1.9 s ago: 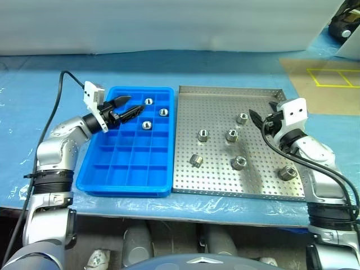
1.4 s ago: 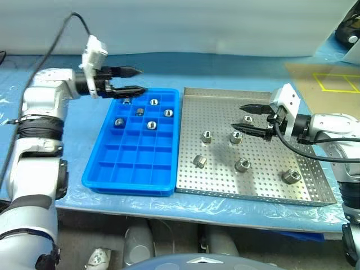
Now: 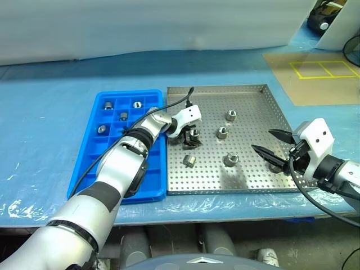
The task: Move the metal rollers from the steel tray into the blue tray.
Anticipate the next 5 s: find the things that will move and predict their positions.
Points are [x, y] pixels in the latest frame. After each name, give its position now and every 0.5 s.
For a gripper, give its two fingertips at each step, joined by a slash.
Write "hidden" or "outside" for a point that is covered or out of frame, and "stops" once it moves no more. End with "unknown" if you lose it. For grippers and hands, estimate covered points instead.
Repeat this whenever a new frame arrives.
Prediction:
metal roller: [194, 135] [188, 118] [182, 97] [151, 92] [110, 139] [104, 149] [111, 145] [112, 146] [113, 149] hidden hidden
metal roller: [189, 161] [188, 161] [187, 162] [192, 162] [205, 164] [207, 163] [206, 163] [203, 162] [203, 162] [200, 162] [195, 162]
metal roller: [231, 160] [230, 160] [229, 160] [235, 162] [250, 170] [251, 170] [249, 169] [246, 167] [246, 167] [243, 165] [237, 162]
metal roller: [222, 133] [221, 133] [220, 133] [226, 135] [244, 141] [246, 141] [244, 140] [241, 139] [241, 139] [237, 137] [230, 135]
metal roller: [276, 166] [275, 166] [275, 165] [278, 168] hidden hidden hidden hidden hidden [292, 177] [284, 171]
left gripper: [196, 129]/[202, 144] [192, 113]/[197, 126] [187, 93]/[191, 103] [156, 88]/[161, 97] [117, 134]/[122, 143] [110, 144]/[117, 152] [116, 140]/[123, 148] [131, 129]/[137, 138] [156, 112]/[160, 124] [187, 104]/[190, 120] [191, 126]/[190, 143]
right gripper: [251, 145]/[268, 130] [244, 139]/[259, 124] [233, 132]/[248, 116] [211, 126]/[221, 108] [185, 126]/[189, 108] [181, 128]/[183, 109] [182, 128]/[185, 110] [191, 131]/[194, 112] [203, 132]/[208, 113] [220, 137]/[229, 119] [227, 141]/[239, 124]

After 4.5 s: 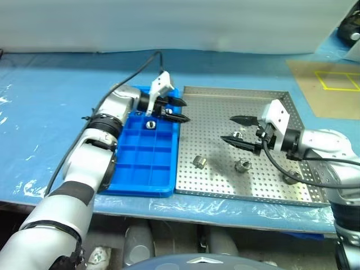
metal roller: [200, 162] [195, 162] [190, 161] [186, 160] [187, 158] [194, 161] [195, 161] [197, 161] [195, 161] [187, 163] [183, 163]
metal roller: [243, 165] [237, 162] [231, 159] [227, 158] [227, 158] [234, 161] [236, 162] [237, 163] [233, 161] [229, 160] [229, 160]
metal roller: [237, 137] [230, 135] [222, 133] [218, 132] [218, 132] [226, 134] [227, 135] [229, 135] [225, 134] [221, 133] [220, 133]
metal roller: [292, 177] [284, 171] [277, 166] hidden hidden [281, 168] [284, 169] [286, 171] hidden hidden hidden
left gripper: [187, 104]/[190, 120] [191, 126]/[190, 143] [196, 149]/[189, 165] [194, 157]/[188, 170] [196, 150]/[192, 160] [181, 102]/[182, 111] [187, 124]/[187, 133] [194, 146]/[191, 155] [201, 155]/[197, 164] [196, 158]/[191, 167] [192, 159]/[188, 167]
right gripper: [220, 137]/[229, 119] [227, 141]/[239, 124] [235, 145]/[249, 129] [237, 145]/[253, 129] [233, 142]/[247, 127] [214, 130]/[225, 114] [218, 134]/[230, 117] [222, 137]/[235, 120] [228, 157]/[239, 140] [229, 157]/[242, 141] [229, 154]/[242, 138]

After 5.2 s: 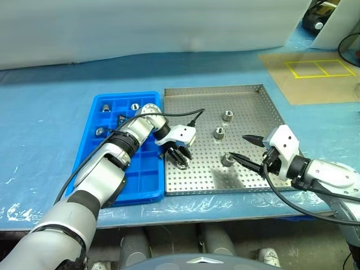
metal roller: hidden hidden hidden [104, 159] [112, 155] [112, 155] [111, 155] [104, 159] [91, 168] [85, 173] [85, 175]
metal roller: [182, 163] [179, 145] [174, 125] [151, 121] [127, 135] [133, 139] [131, 142] [123, 145] [110, 151] [103, 155] [103, 157]
metal roller: [228, 160] [230, 160] [233, 162] [238, 164] [245, 168] [244, 168] [244, 167] [238, 163] [225, 157] [221, 156] [220, 155]
metal roller: [219, 133] [222, 134] [224, 135] [226, 135] hidden hidden hidden [230, 135] [215, 131] [209, 130] hidden
metal roller: hidden hidden [282, 169] [282, 169] hidden hidden hidden [286, 172] [271, 159] [267, 156] [265, 155]
left gripper: [191, 159]/[187, 166] [187, 141]/[184, 148] [182, 120]/[181, 127] [156, 113]/[157, 120] [130, 128]/[132, 134] [135, 125]/[138, 132] [151, 109]/[154, 120] [191, 105]/[192, 116] [216, 116]/[218, 127] [224, 137]/[226, 150] [227, 145]/[228, 159]
right gripper: [229, 152]/[242, 136] [223, 149]/[234, 132] [215, 145]/[224, 128] [202, 141]/[209, 123] [193, 141]/[198, 122] [194, 141]/[199, 122] [206, 139]/[213, 121] [229, 140]/[241, 124] [247, 150]/[264, 136] [250, 152]/[269, 139] [249, 156]/[267, 143]

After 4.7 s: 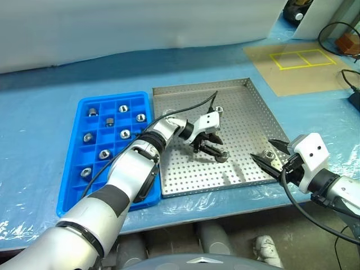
metal roller: [86, 173] [84, 177] [83, 177] [81, 179] [80, 179] hidden [119, 155] hidden hidden hidden [108, 156]
metal roller: [105, 155] [102, 157] [101, 158] [99, 159] [98, 160] hidden [138, 142] [136, 141] [133, 140] [133, 139] [129, 141]
metal roller: [222, 156] [219, 154] [219, 154] [217, 153] [217, 143] [191, 117] [148, 108] [134, 134] [144, 152] [149, 153] [147, 155]
metal roller: hidden hidden [206, 128] [205, 128] hidden [214, 130] hidden hidden hidden hidden [235, 138]
metal roller: [267, 156] [263, 154] [262, 153] [260, 152] [260, 152] [266, 156] hidden hidden hidden hidden [291, 177]
left gripper: [223, 144]/[224, 155] [229, 146]/[231, 161] [227, 147]/[229, 163] [223, 147]/[226, 163] [222, 138]/[225, 152] [197, 112]/[200, 124] [154, 104]/[159, 114] [140, 129]/[145, 140] [149, 147]/[154, 159] [150, 143]/[155, 157] [160, 115]/[164, 130]
right gripper: [250, 154]/[268, 140] [249, 158]/[267, 145] [250, 157]/[267, 143] [249, 155]/[267, 141] [246, 152]/[263, 137] [231, 142]/[245, 126] [203, 134]/[212, 117] [188, 135]/[194, 116] [187, 137]/[192, 119] [190, 136]/[197, 118] [206, 133]/[215, 116]

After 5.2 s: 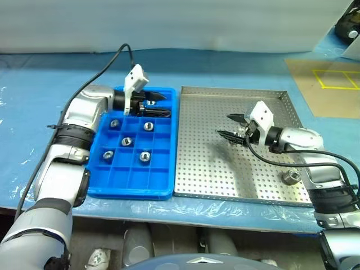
metal roller: [108, 156] hidden hidden hidden hidden [111, 154] [115, 152] [115, 152] [114, 152] hidden hidden
metal roller: [127, 142] [125, 142] [127, 141] [128, 141] [129, 141] [130, 141] [134, 139] [134, 138] [133, 138] hidden hidden
metal roller: [235, 138] [232, 136] [233, 136] [225, 134] [208, 130] [190, 125] [172, 128] [173, 132] [170, 141] [163, 142] [156, 142]
metal roller: [291, 177] [287, 173] [287, 174] [286, 174] hidden hidden [300, 182] [299, 181] [298, 180] [294, 177] [287, 172]
left gripper: [167, 98]/[171, 114] [201, 111]/[203, 128] [199, 118]/[200, 135] [190, 113]/[193, 130] [172, 96]/[177, 112] [153, 79]/[161, 94] [133, 69]/[144, 82] [128, 123]/[133, 138] [136, 130]/[139, 147] [162, 127]/[163, 144] [193, 125]/[191, 143]
right gripper: [216, 131]/[226, 116] [223, 136]/[234, 123] [223, 138]/[235, 127] [216, 138]/[227, 127] [200, 135]/[208, 123] [183, 131]/[189, 118] [166, 135]/[170, 122] [166, 138]/[171, 125] [164, 141]/[170, 120] [199, 146]/[210, 128] [242, 152]/[260, 138]

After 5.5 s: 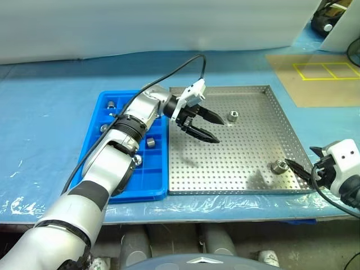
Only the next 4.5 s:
metal roller: hidden hidden hidden hidden [84, 170] [82, 172] hidden [102, 160] [114, 151] [111, 152]
metal roller: hidden hidden hidden hidden hidden hidden hidden [120, 145] [131, 139] [130, 139]
metal roller: [136, 160] hidden [132, 163] hidden hidden hidden [130, 164] [138, 160] [148, 155] [146, 155]
metal roller: [150, 142] [146, 144] [143, 145] [139, 146] hidden hidden [144, 145] [153, 142] [164, 138] [161, 139]
metal roller: [280, 167] [274, 162] [271, 159] [264, 155] [262, 154] [249, 140] [228, 121] [191, 124] [168, 148] [163, 164]
left gripper: [224, 124]/[220, 142] [227, 129]/[221, 148] [222, 133]/[217, 151] [219, 132]/[216, 150] [218, 132]/[215, 150] [220, 131]/[216, 149] [212, 119]/[211, 137] [141, 93]/[143, 107] [146, 138]/[148, 156] [143, 148]/[142, 169]
right gripper: [285, 159]/[309, 147] [275, 164]/[299, 154] [265, 161]/[287, 151] [257, 158]/[273, 148] [255, 156]/[264, 148] [246, 143]/[250, 136] [226, 124]/[229, 116] [188, 128]/[191, 119] [168, 152]/[168, 142] [163, 169]/[161, 159]

